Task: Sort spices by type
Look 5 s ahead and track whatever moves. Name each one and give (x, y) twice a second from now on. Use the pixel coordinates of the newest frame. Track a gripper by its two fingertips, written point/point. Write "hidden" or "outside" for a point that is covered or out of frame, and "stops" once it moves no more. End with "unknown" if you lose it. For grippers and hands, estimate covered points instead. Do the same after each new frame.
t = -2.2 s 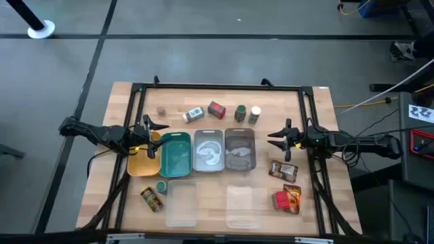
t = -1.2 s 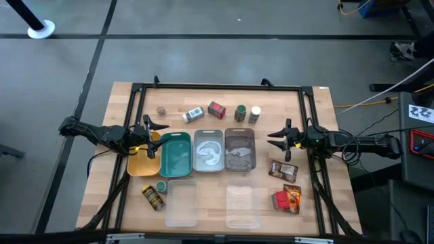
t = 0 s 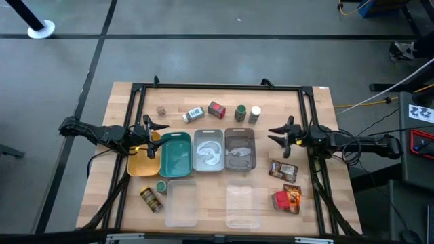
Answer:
robot's right gripper: (267, 135)/(268, 130) (269, 128)/(273, 118) (270, 120)/(275, 110) (264, 113)/(271, 103) (256, 112)/(262, 103) (253, 115)/(258, 106) (252, 117)/(257, 109) (251, 117)/(254, 110) (251, 116)/(254, 109) (251, 116)/(254, 109) (243, 136)/(243, 128)

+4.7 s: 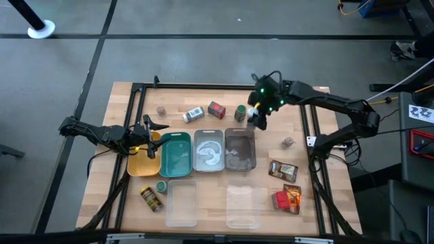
white-capped spice jar: (252, 117) hidden hidden hidden hidden hidden hidden hidden (231, 139) stops
robot's left gripper: (169, 127)/(171, 138) (169, 127)/(171, 138) (169, 127)/(171, 138) (169, 127)/(171, 138) (169, 127)/(171, 138) (169, 127)/(171, 138) (169, 127)/(171, 138) (169, 127)/(171, 138) (165, 118)/(168, 128) (159, 102)/(166, 110) (162, 101)/(169, 107)
robot's right gripper: (248, 123)/(249, 116) (238, 140)/(239, 131) (231, 145)/(232, 136) (226, 141)/(228, 132) (226, 142)/(228, 133) (226, 143)/(228, 132) (229, 143)/(231, 131) (225, 138)/(227, 126) (233, 131)/(234, 118) (242, 116)/(245, 103) (252, 116)/(256, 104)

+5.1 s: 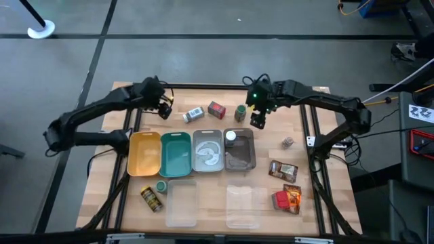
robot's left gripper: (160, 100)/(167, 106) (154, 103)/(162, 108) (157, 109)/(164, 114) (158, 111)/(163, 114) (160, 112)/(162, 113) (159, 109)/(165, 114) (164, 103)/(170, 110) (164, 103)/(170, 109) (165, 104)/(169, 108) (168, 100)/(172, 104) (190, 109)/(192, 114)
robot's right gripper: (252, 119)/(256, 107) (247, 134)/(250, 122) (246, 141)/(248, 128) (246, 140)/(248, 128) (246, 140)/(248, 128) (246, 140)/(248, 128) (246, 140)/(248, 128) (247, 141)/(249, 128) (255, 134)/(258, 121) (262, 127)/(266, 114) (273, 128)/(278, 116)

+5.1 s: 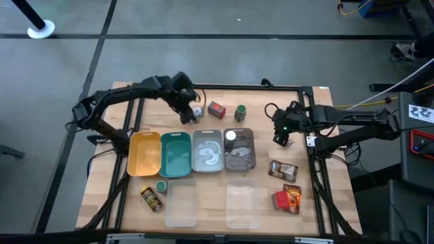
robot's left gripper: (194, 115)/(196, 120) (204, 135)/(204, 141) (205, 141)/(205, 147) (205, 141)/(204, 148) (204, 139)/(203, 149) (208, 135)/(207, 146) (202, 116)/(203, 128) (185, 117)/(187, 128) (179, 120)/(181, 130) stops
robot's right gripper: (275, 129)/(281, 118) (280, 133)/(287, 124) (278, 135)/(286, 125) (278, 135)/(286, 125) (278, 139)/(285, 129) (282, 137)/(290, 128) (286, 139)/(294, 130) (284, 145)/(292, 136) (284, 147)/(292, 139) (283, 148)/(291, 140) (282, 147)/(287, 141)

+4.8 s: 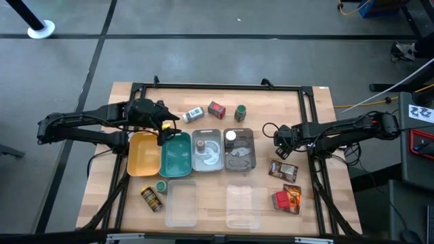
small clear jar of pinkish spice: hidden (273, 142) (250, 130) (231, 138) (216, 144) hidden hidden hidden (213, 148) stops
robot's left gripper: (180, 120)/(182, 130) (180, 119)/(182, 130) (180, 119)/(182, 130) (181, 119)/(182, 129) (181, 118)/(183, 129) (181, 118)/(183, 129) (181, 118)/(183, 129) (181, 118)/(183, 129) (181, 116)/(183, 127) (179, 107)/(184, 116) (179, 110)/(184, 118)
robot's right gripper: (284, 147)/(289, 141) (272, 143)/(277, 137) (245, 135)/(248, 127) (223, 147)/(223, 138) (213, 150)/(212, 141) (213, 152)/(212, 143) (213, 152)/(213, 143) (213, 152)/(213, 143) (214, 151)/(213, 141) (214, 147)/(213, 137) (215, 145)/(215, 135)

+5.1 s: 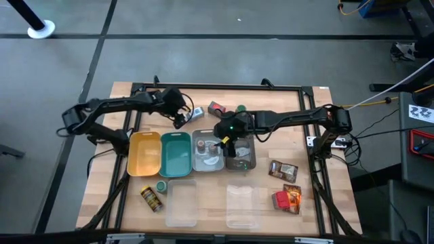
gray spice bottle with white label: (193, 115) (193, 114) (193, 112) (194, 110) (195, 109) (198, 111) (205, 121) (209, 135) (212, 138) (214, 140) (214, 140)
robot's left gripper: (180, 109)/(185, 118) (182, 113)/(186, 122) (184, 115)/(187, 122) (182, 115)/(185, 121) (183, 108)/(186, 114) (186, 108)/(189, 115) (194, 119)/(195, 126) (199, 134)/(199, 143) (204, 137)/(204, 145) stops
robot's right gripper: (215, 145)/(214, 135) (216, 146)/(216, 136) (217, 146)/(216, 136) (218, 146)/(217, 136) (218, 141)/(219, 131) (215, 131)/(216, 121) (219, 131)/(220, 120) (225, 128)/(227, 117) (221, 141)/(222, 129) (221, 142)/(223, 131) (219, 144)/(220, 133)

